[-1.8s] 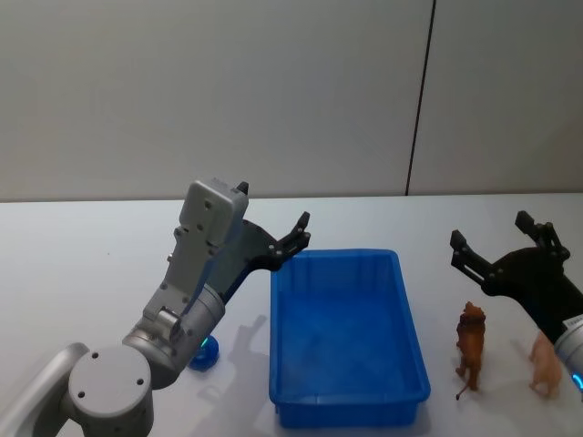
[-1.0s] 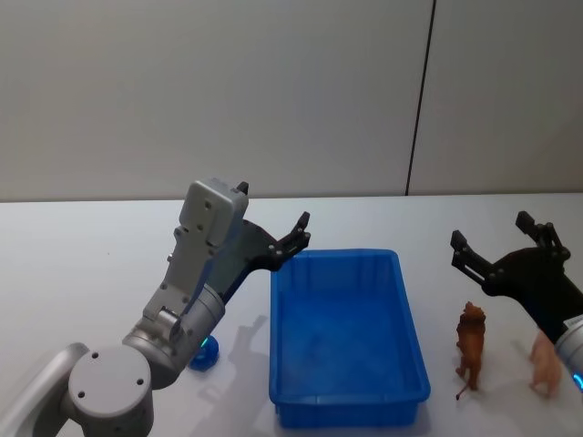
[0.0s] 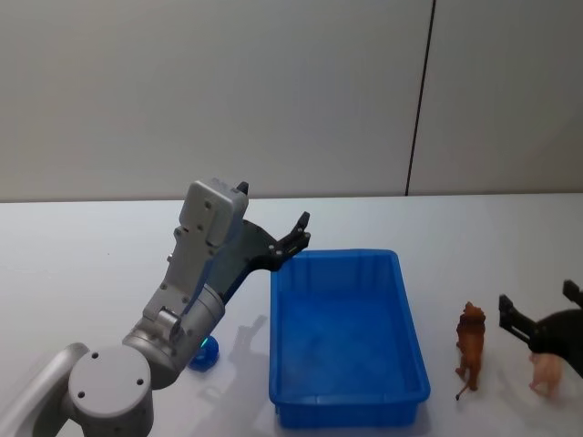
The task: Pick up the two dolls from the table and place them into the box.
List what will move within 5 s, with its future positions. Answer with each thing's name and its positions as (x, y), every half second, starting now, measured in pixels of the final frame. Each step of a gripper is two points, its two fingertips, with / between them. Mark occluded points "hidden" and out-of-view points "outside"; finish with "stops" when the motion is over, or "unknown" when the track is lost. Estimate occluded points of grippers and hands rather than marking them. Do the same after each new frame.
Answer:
pink toy pig: (546, 360) (546, 360) (546, 360) (546, 360) (543, 357) (543, 344) (542, 316) (508, 274) (474, 232) (402, 251) (363, 300)
robot's right gripper: (503, 304)/(563, 289) (514, 338)/(575, 323) (520, 362)/(579, 350) (514, 366)/(572, 358) (515, 366)/(558, 362) (527, 363)/(549, 361) (534, 329)/(557, 327) (514, 274)/(537, 269) (460, 250)/(482, 242) (391, 270)/(409, 259) (360, 304)/(381, 289)

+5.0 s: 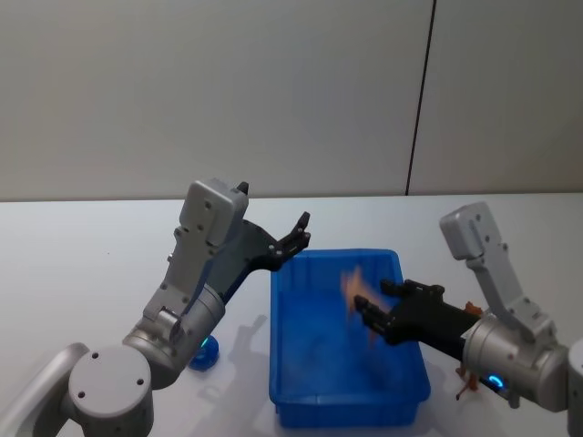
pink toy pig: (363, 300) (342, 361) (338, 373) stops
brown toy lion: (471, 345) (471, 345) (471, 345) (471, 345) (471, 345) (471, 345) (471, 345) (471, 345) (463, 317) (453, 281) (418, 251)
robot's right gripper: (360, 304)/(381, 289) (344, 313)/(385, 285) (364, 292)/(412, 267) (421, 305)/(474, 287) (457, 323)/(513, 310) (457, 330)/(510, 321) (441, 332)/(493, 325) (441, 330)/(477, 326) (450, 317)/(472, 315) (442, 274)/(465, 269) (397, 228)/(418, 222)

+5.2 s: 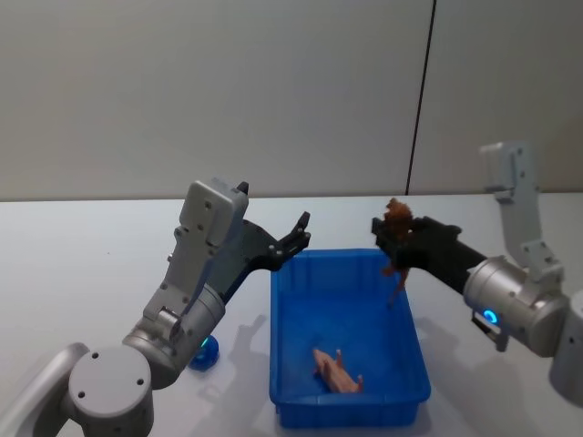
brown toy lion: (398, 241) (365, 303) (359, 316) stops
robot's left gripper: (245, 184)/(303, 213) (245, 184)/(303, 213) (245, 184)/(303, 213) (245, 184)/(303, 213) (245, 184)/(303, 213) (241, 188)/(299, 218) (206, 218)/(265, 242) (177, 268)/(236, 284) (175, 305)/(232, 319) (176, 330)/(231, 342) (177, 332)/(230, 345)
robot's right gripper: (377, 227)/(398, 220) (351, 249)/(376, 240) (338, 264)/(382, 247) (374, 254)/(423, 237) (427, 258)/(478, 243) (445, 262)/(498, 248) (451, 264)/(504, 249) stops

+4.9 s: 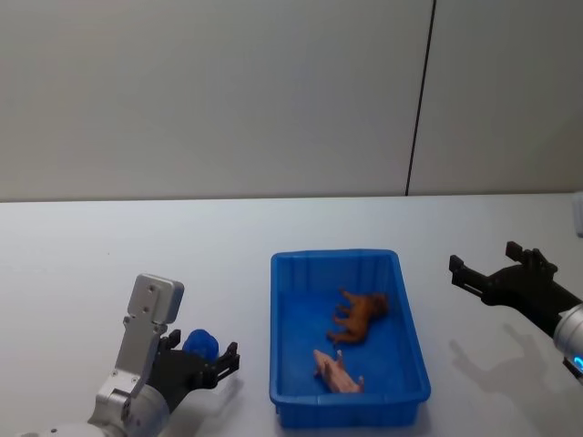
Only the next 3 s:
round blue toy: (201, 351) (201, 351) (200, 347) (199, 323) (216, 271) (257, 244) (306, 244)
robot's left gripper: (177, 331)/(231, 345) (181, 336)/(221, 347) (185, 341)/(213, 348) (184, 316)/(206, 323) (198, 256)/(216, 264) (251, 229)/(264, 237) (306, 238)/(314, 244)

